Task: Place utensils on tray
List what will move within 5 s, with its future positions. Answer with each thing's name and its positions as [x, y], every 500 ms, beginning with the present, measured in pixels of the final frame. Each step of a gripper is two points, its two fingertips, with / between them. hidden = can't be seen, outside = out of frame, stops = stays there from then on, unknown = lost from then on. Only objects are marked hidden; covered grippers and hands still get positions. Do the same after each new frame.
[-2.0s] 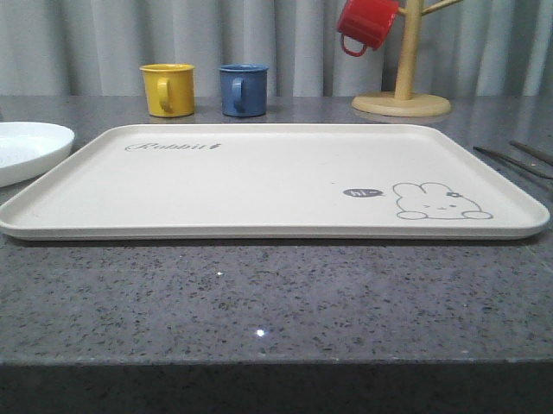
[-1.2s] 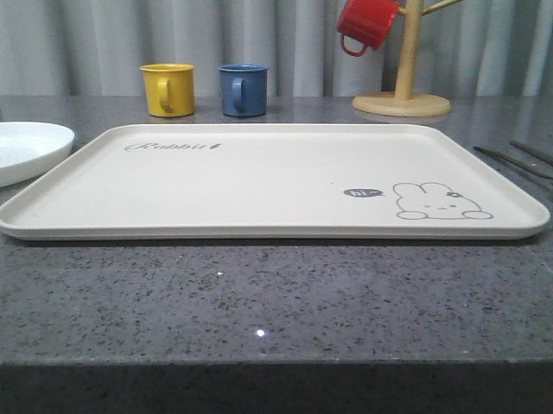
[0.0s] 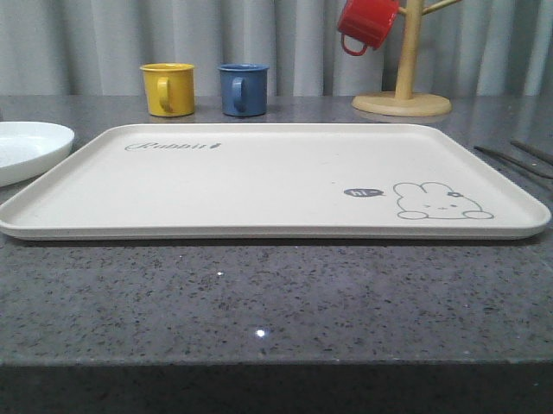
white plate: [17, 153] [17, 153] [17, 153] [17, 153] [17, 153] [18, 153] [24, 145] [35, 109] [82, 134] [128, 159] [158, 177]
robot's left gripper: outside outside outside outside outside outside outside outside outside [70, 117]/[71, 117] [96, 141]/[98, 141]

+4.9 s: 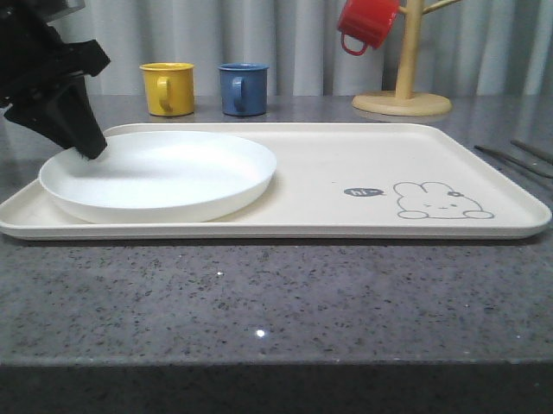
metal fork: [525, 166] [525, 166] [525, 166] [525, 166] [525, 166] [525, 166] [525, 166] [525, 166] [525, 166] [525, 155] [524, 133]
robot's left gripper: [96, 141]/[97, 141] [92, 139]/[115, 135] [68, 73]/[100, 67] outside/[4, 60] outside outside outside stops
robot's right gripper: outside outside outside outside outside outside outside [543, 155]/outside [531, 175]/outside [546, 175]/outside [548, 157]/outside

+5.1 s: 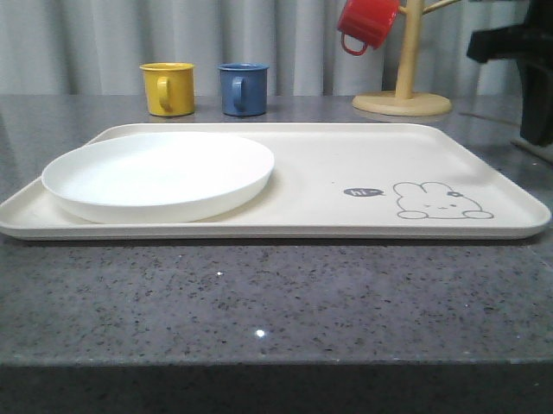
metal fork: [524, 127] [441, 122] [373, 137] [343, 169] [334, 174] [338, 177] stops
robot's right gripper: [542, 135]/[550, 135] [429, 85]/[436, 85] [358, 131]/[365, 131] [333, 158]/[340, 159] [320, 156]/[341, 159] [319, 134]/[348, 139] [458, 67]/[491, 64] outside outside outside outside

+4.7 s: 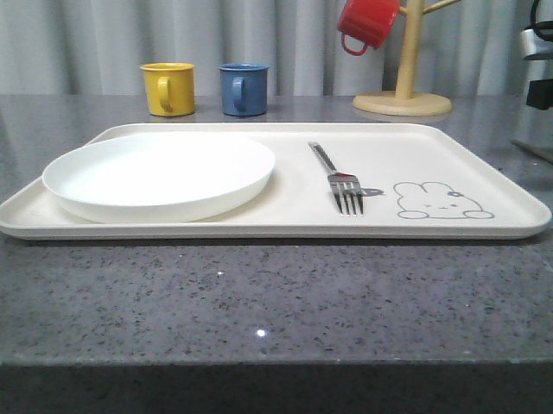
pair of metal chopsticks: [541, 155] [538, 155] [492, 158] [437, 163] [389, 168] stops
robot's right gripper: outside outside [484, 127]/[501, 129] [413, 129]/[430, 132] [396, 167]/[412, 170] [390, 165]/[416, 171] [426, 119]/[453, 122] outside outside outside outside

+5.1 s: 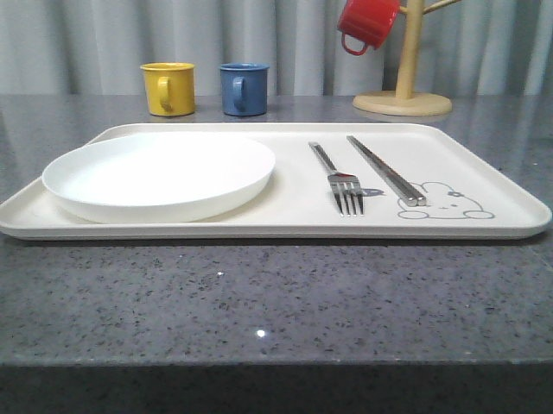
metal spoon: hidden hidden hidden [456, 158] [451, 174] stops
robot's right gripper: outside outside [546, 108]/outside [442, 150]/[449, 152] [427, 136]/[453, 142] [496, 1]/[525, 2] outside outside outside outside outside

